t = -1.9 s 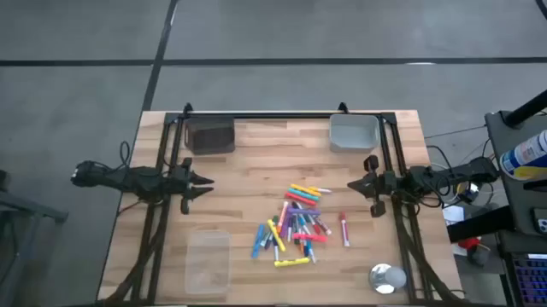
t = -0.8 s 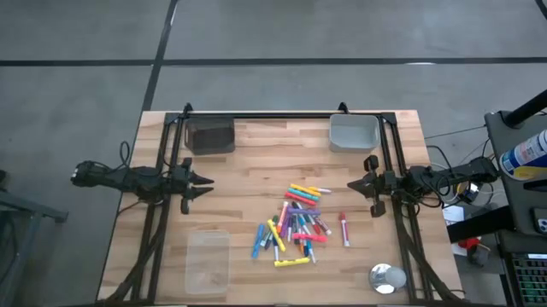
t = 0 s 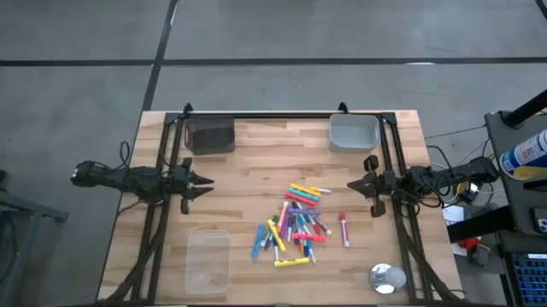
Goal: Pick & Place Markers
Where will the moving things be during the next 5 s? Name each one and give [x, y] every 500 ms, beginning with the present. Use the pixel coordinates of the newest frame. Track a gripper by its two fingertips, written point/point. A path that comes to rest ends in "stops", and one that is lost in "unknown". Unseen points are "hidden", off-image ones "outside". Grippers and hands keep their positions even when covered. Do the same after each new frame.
purple marker: [304, 211] [304, 211] [304, 211] [304, 211] [304, 211] [304, 211] [304, 211] [304, 211] [303, 211] [294, 208] [275, 195]
robot's left gripper: [216, 185]/[216, 190] [215, 182]/[216, 188] [216, 181]/[216, 186] [214, 171]/[215, 175] [214, 170]/[214, 174] [214, 170]/[214, 174] [214, 170]/[214, 174] [214, 170]/[214, 174] [214, 170]/[214, 174] [213, 169]/[213, 173] [210, 165]/[210, 170]
robot's right gripper: [347, 186]/[347, 186] [347, 187]/[347, 187] [346, 182]/[346, 182] [337, 189]/[337, 186] [321, 202]/[321, 195] [309, 216]/[309, 208] [308, 218]/[308, 210] [309, 216]/[309, 210] [308, 215]/[308, 212] [299, 211]/[299, 207] [275, 200]/[276, 197]

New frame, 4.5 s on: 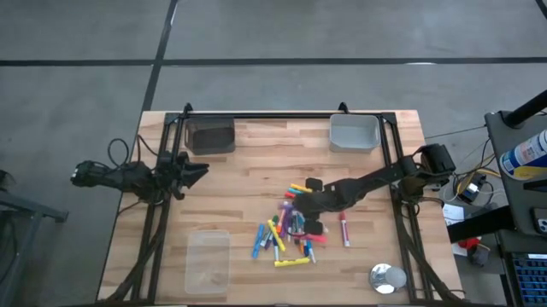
purple marker: [294, 208] [275, 195] [256, 182] [239, 171] [231, 169] [234, 175] [236, 182] [238, 187] stops
robot's left gripper: [213, 169]/[213, 173] [210, 165]/[210, 170] [208, 161]/[208, 167] [218, 164]/[218, 172] [222, 163]/[223, 171] [217, 160]/[218, 168] [219, 173]/[220, 182] [227, 180]/[228, 189] [226, 175]/[227, 184] [226, 178]/[227, 187] [229, 180]/[230, 189]
robot's right gripper: [299, 211]/[299, 207] [275, 200]/[276, 197] [253, 179]/[254, 175] [241, 178]/[242, 174] [235, 175]/[236, 171] [239, 180]/[240, 176] [240, 189]/[240, 185] stops

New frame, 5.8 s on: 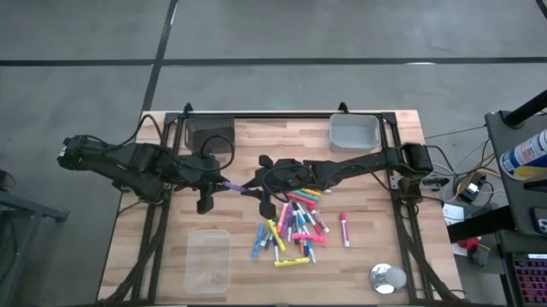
purple marker: [237, 187] [237, 188] [238, 188] [229, 173] [218, 157] [216, 134] [219, 121] [224, 118] [223, 121] [222, 125] [220, 125]
robot's left gripper: [229, 183]/[229, 187] [229, 184]/[229, 187] [228, 183]/[228, 187] [221, 169]/[222, 173] [212, 153]/[215, 155] [213, 131]/[216, 133] [215, 115]/[218, 117] [221, 116]/[223, 117] [219, 119]/[222, 120] [217, 124]/[219, 125] [217, 123]/[219, 124]
robot's right gripper: [241, 192]/[242, 189] [241, 195]/[242, 185] [245, 201]/[247, 184] [258, 205]/[260, 189] [262, 211]/[263, 195] [261, 220]/[261, 204] [264, 231]/[263, 214] stops

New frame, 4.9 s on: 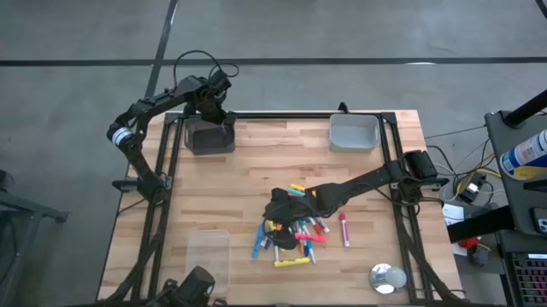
purple marker: [220, 125] [220, 125] [220, 125] [220, 125] [220, 125] [221, 126] [221, 126] [221, 128] [219, 134] [218, 139] [215, 140]
robot's left gripper: [217, 122]/[219, 123] [217, 124]/[220, 124] [216, 123]/[220, 125] [216, 123]/[220, 124] [216, 123]/[220, 124] [216, 123]/[220, 124] [216, 123]/[220, 124] [215, 123]/[222, 126] [215, 123]/[222, 126] [214, 125]/[222, 127] [205, 144]/[213, 146]

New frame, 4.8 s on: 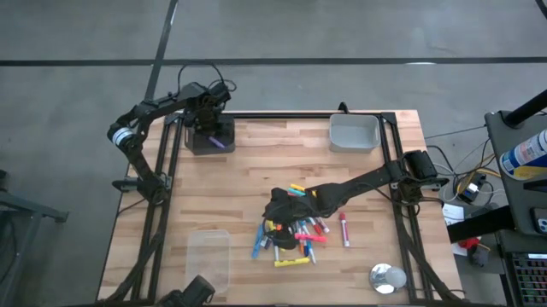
robot's left gripper: [209, 138]/[217, 140] [205, 143]/[214, 145] [210, 137]/[218, 138] [210, 134]/[218, 137] [209, 127]/[212, 134] [207, 133]/[209, 141] [210, 134]/[212, 142] [214, 134]/[215, 142] [215, 137]/[216, 144] [215, 139]/[215, 141] [207, 133]/[208, 135]

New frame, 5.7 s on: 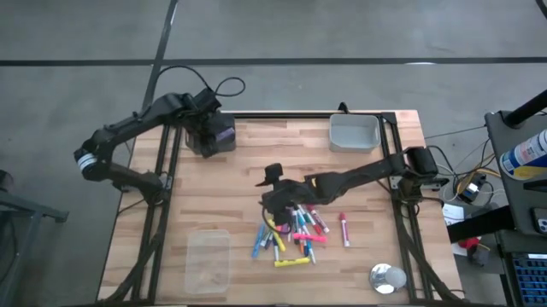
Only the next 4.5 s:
purple marker: [220, 136] [226, 168] [231, 184] [233, 188] [234, 189] [234, 189] [236, 187] [244, 180] [248, 166] [248, 157]
robot's left gripper: [214, 140]/[215, 142] [225, 175]/[225, 177] [227, 187]/[227, 189] [229, 191]/[229, 193] [231, 191]/[230, 193] [230, 191]/[230, 193] [237, 172]/[238, 179] [236, 151]/[236, 162] [230, 148]/[230, 159] [235, 148]/[235, 159]
robot's right gripper: [259, 201]/[256, 186] [251, 191]/[247, 178] [250, 190]/[245, 179] [248, 189]/[244, 179] [247, 188]/[244, 181] [247, 187]/[246, 184] [249, 186]/[249, 183] [257, 182]/[257, 178] [261, 170]/[262, 165] [260, 161]/[262, 157]

